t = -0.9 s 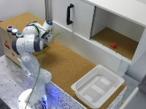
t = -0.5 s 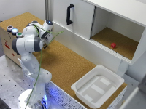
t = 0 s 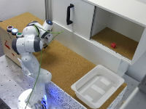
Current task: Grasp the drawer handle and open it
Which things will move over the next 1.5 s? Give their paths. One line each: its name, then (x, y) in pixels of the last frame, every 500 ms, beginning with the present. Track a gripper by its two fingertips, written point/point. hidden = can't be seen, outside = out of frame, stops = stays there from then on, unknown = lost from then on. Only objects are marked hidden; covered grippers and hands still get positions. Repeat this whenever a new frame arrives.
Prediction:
wooden drawer with black handle: (29, 39) (31, 40) (33, 41) (35, 43)
gripper: (43, 41)/(41, 40) (44, 42)/(42, 41) (46, 43)/(44, 42) (48, 45)/(47, 43)

